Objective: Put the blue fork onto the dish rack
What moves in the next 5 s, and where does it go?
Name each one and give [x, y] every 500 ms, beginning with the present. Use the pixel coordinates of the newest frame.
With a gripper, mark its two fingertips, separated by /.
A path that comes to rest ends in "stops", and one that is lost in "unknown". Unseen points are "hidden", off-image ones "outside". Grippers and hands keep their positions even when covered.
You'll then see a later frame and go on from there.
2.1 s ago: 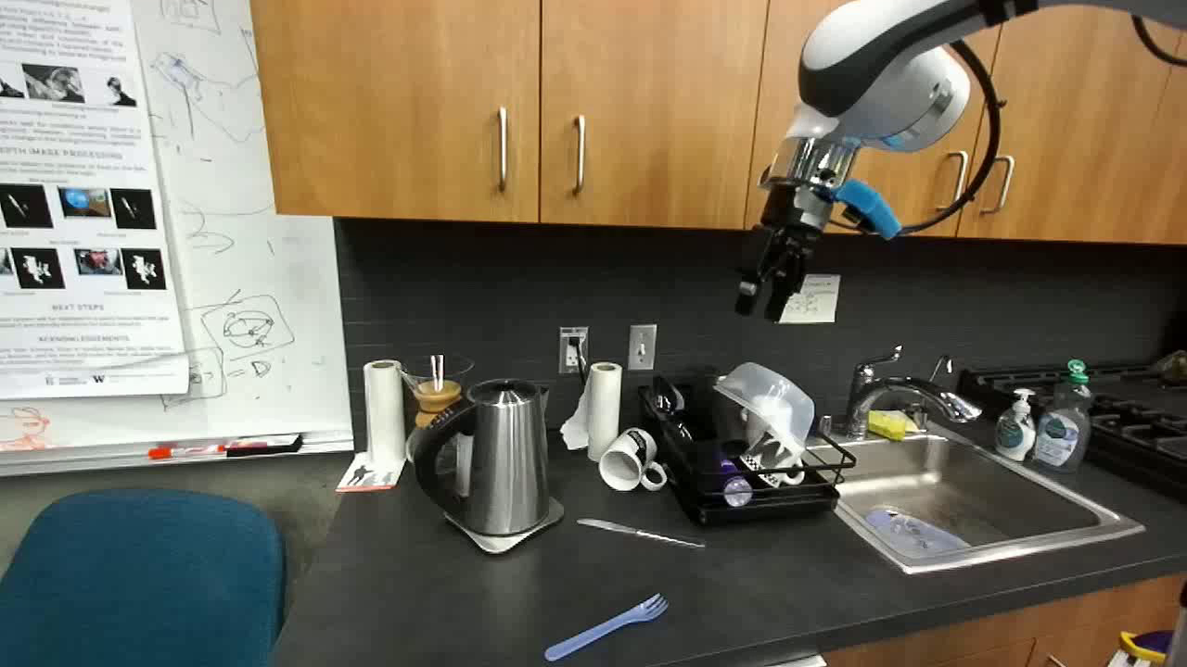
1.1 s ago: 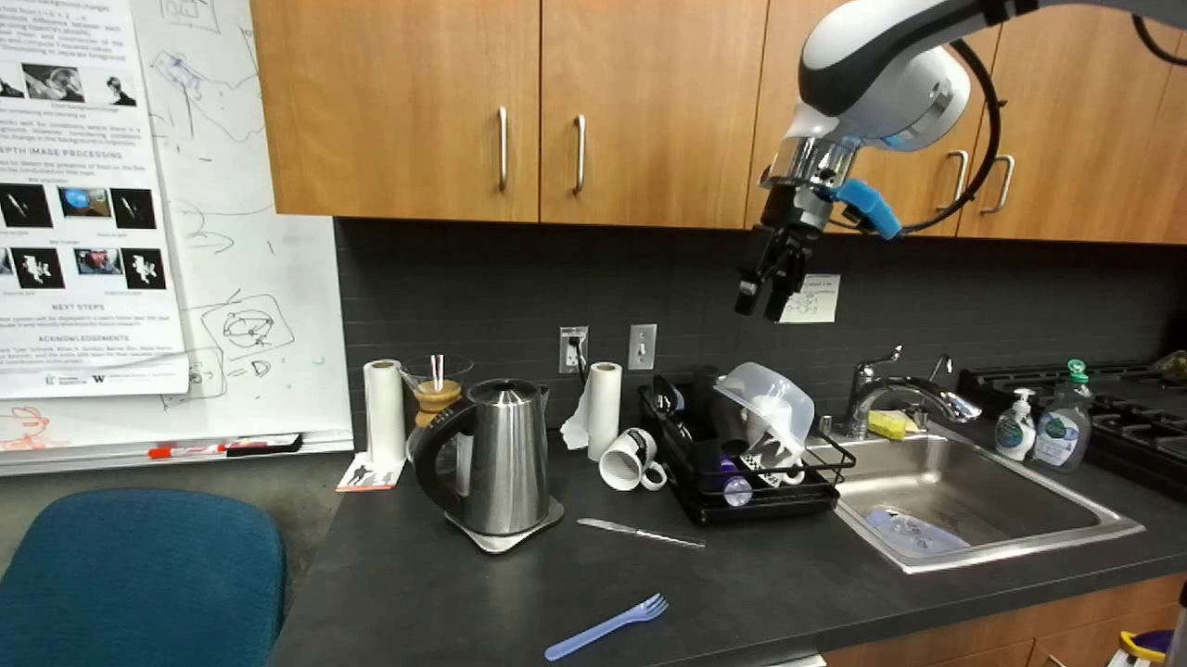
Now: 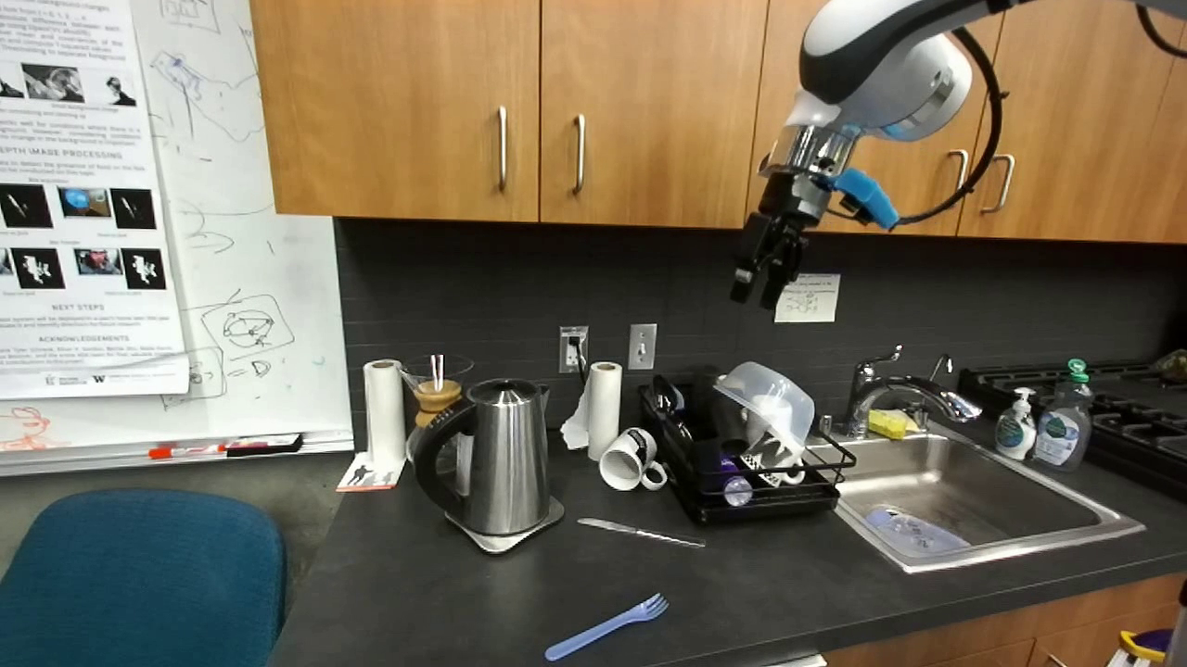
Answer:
gripper: [766, 313]/[739, 307] [729, 145]/[709, 130] [673, 149]/[662, 131] [664, 260]/[656, 253] [705, 361]/[688, 365] [707, 387]/[681, 391] [696, 396]/[669, 400] [696, 396]/[668, 400] [689, 441]/[663, 453] [686, 575]/[662, 602] [680, 594]/[660, 629]

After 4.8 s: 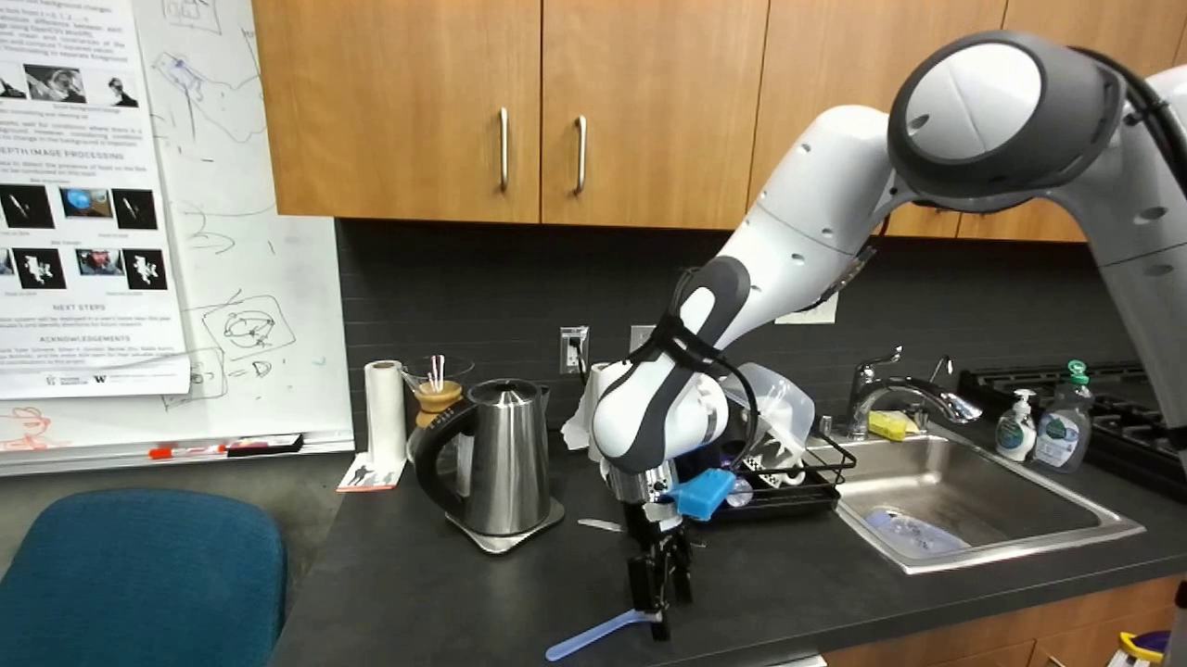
blue plastic fork: [606, 628] [606, 628] [606, 628] [612, 626] [614, 628] [607, 614] [606, 594] [605, 579] [629, 541] [655, 501] [671, 466]
gripper: [686, 602]/[665, 636] [670, 584]/[651, 620] [657, 592]/[641, 631] [661, 593]/[646, 634] [664, 589]/[650, 630] [662, 595]/[653, 618] [663, 597]/[661, 600] [661, 592]/[659, 595] [683, 558]/[681, 561] [709, 528]/[707, 530] [709, 461]/[707, 463]

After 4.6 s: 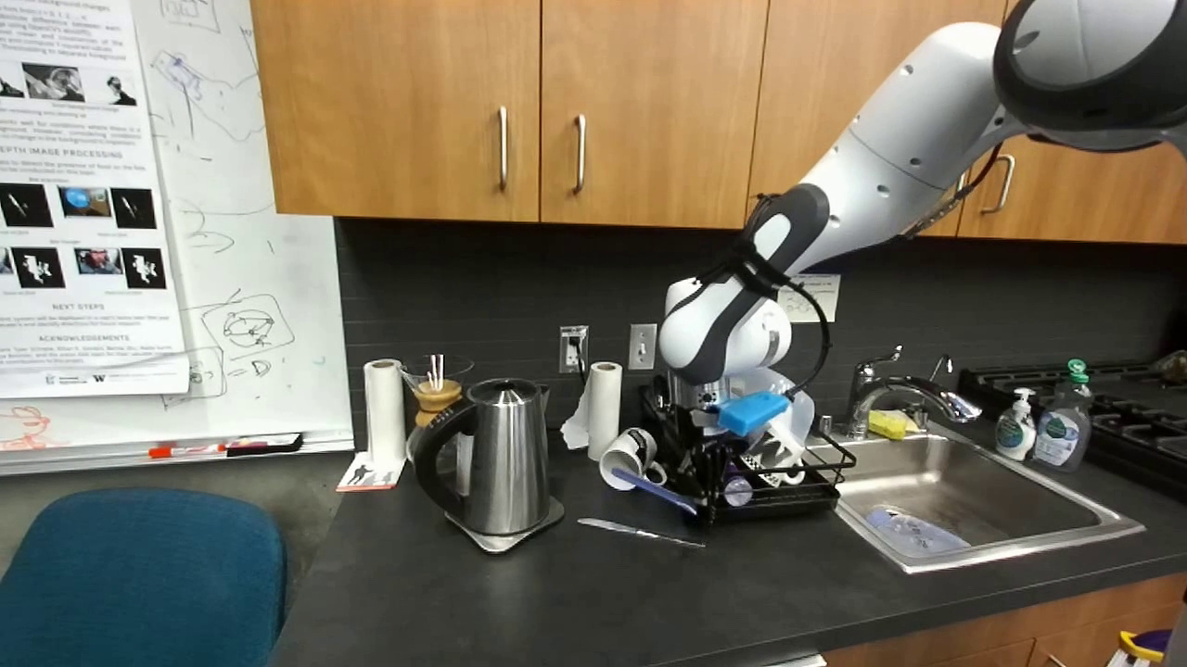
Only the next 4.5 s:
blue plastic fork: [660, 493] [673, 459] [686, 425] [712, 438] [727, 438] [732, 435] [738, 428] [744, 450] [747, 465] [747, 467]
gripper: [710, 517]/[707, 519] [711, 450]/[709, 452] [729, 447]/[726, 449] [757, 470]/[754, 471] [771, 468]/[768, 470] [767, 469]/[764, 470] [773, 461]/[770, 461] [770, 467]/[754, 468] [765, 466]/[728, 470] [738, 493]/[701, 511]

